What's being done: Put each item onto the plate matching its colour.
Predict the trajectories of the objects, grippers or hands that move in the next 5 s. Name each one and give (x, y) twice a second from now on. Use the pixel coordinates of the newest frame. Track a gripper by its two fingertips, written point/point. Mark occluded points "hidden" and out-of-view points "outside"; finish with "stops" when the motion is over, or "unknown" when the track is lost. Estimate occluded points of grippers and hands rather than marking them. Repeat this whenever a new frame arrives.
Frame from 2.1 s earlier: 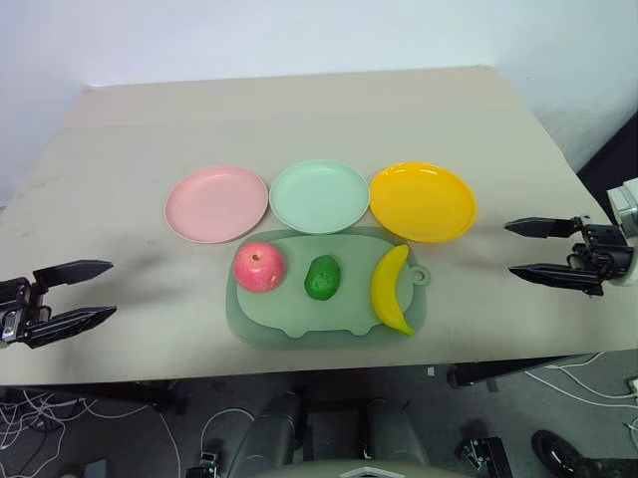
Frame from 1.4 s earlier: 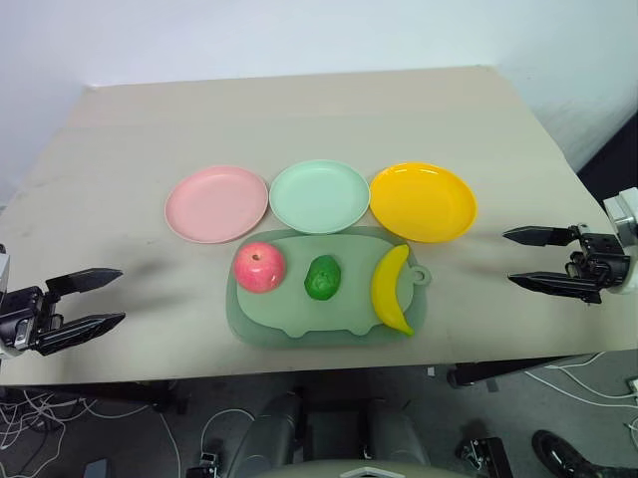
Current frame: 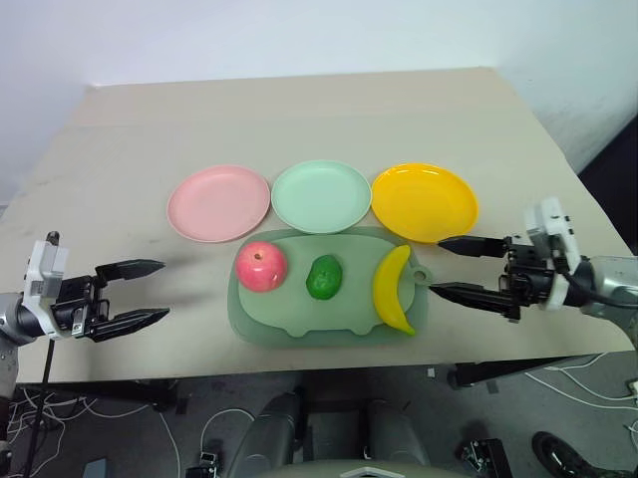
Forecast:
yellow banana: (388, 289) (388, 289) (386, 287) (396, 284) (409, 244) (418, 197) stops
left gripper: (165, 265)/(170, 310) (174, 263)/(179, 308) (176, 269)/(180, 313) stops
right gripper: (437, 243)/(428, 287) (410, 258)/(383, 287) (394, 275)/(364, 297) (399, 279)/(372, 294) (412, 243)/(389, 256) (426, 198)/(403, 213) (425, 197)/(402, 208) (396, 187)/(369, 206) (328, 253)/(299, 274) (329, 259)/(298, 279) (325, 271)/(295, 290)

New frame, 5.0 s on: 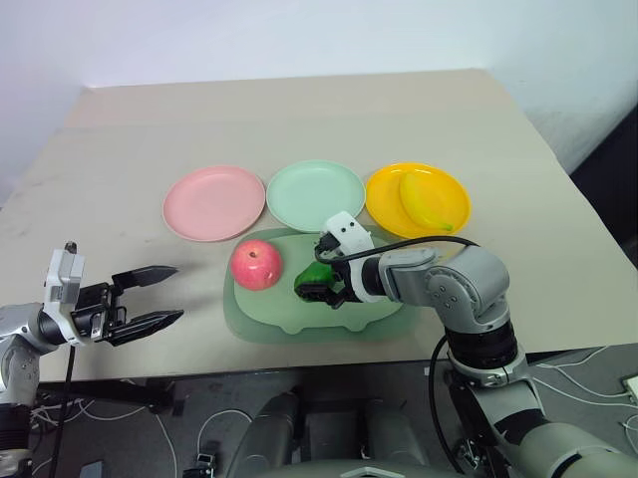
yellow banana: (419, 202) (419, 202) (407, 203) (402, 200) (405, 201) (410, 202) (414, 201) stops
green lime: (315, 281) (322, 280) (337, 178) (322, 189) (326, 191) (330, 185) (336, 183) stops
pinkish-red apple: (255, 265) (255, 265) (247, 267) (244, 267) (246, 267) (250, 266) (254, 264) (259, 263) (264, 261) (271, 260) (278, 258)
left gripper: (178, 269)/(184, 312) (178, 269)/(184, 312) (180, 266)/(188, 309) (186, 270)/(196, 311) (194, 264)/(209, 303) (213, 254)/(230, 289) (226, 250)/(243, 284) (235, 248)/(251, 283) (244, 247)/(259, 282) (251, 244)/(265, 278) (255, 247)/(264, 271)
right gripper: (325, 271)/(295, 290) (329, 271)/(302, 288) (341, 170)/(316, 180) (325, 173)/(300, 185) (332, 156)/(304, 176) (352, 188)/(333, 223) (345, 223)/(333, 266) (354, 235)/(346, 280) (363, 246)/(358, 294) stops

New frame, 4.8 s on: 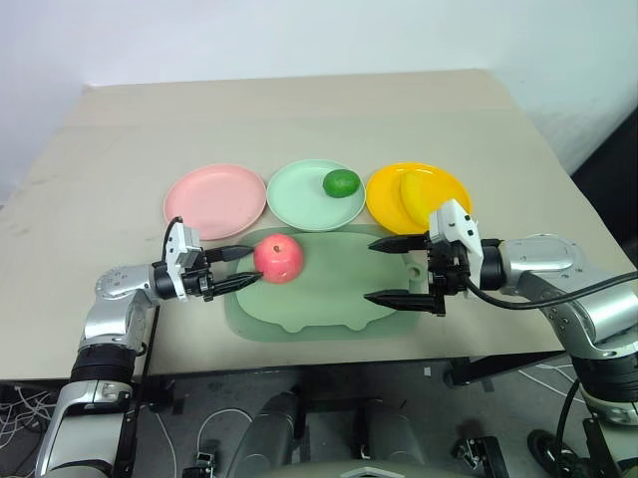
pinkish-red apple: (278, 258) (278, 258) (278, 258) (278, 258) (278, 258) (280, 259) (281, 260) (261, 238) (203, 217) (198, 206) (196, 204)
left gripper: (255, 249)/(264, 274) (255, 243)/(263, 267) (261, 236)/(269, 265) (267, 228)/(274, 264) (277, 225)/(281, 265) (283, 230)/(287, 269) (287, 234)/(291, 272) (261, 212)/(271, 246) (197, 194)/(219, 219) (190, 186)/(215, 207) (191, 165)/(218, 192)
right gripper: (367, 247)/(363, 296) (365, 246)/(361, 296) (363, 246)/(358, 295) (361, 247)/(356, 295) (360, 247)/(354, 295) (360, 245)/(353, 293) (361, 243)/(352, 290) (361, 243)/(351, 290) (357, 240)/(349, 289) stops

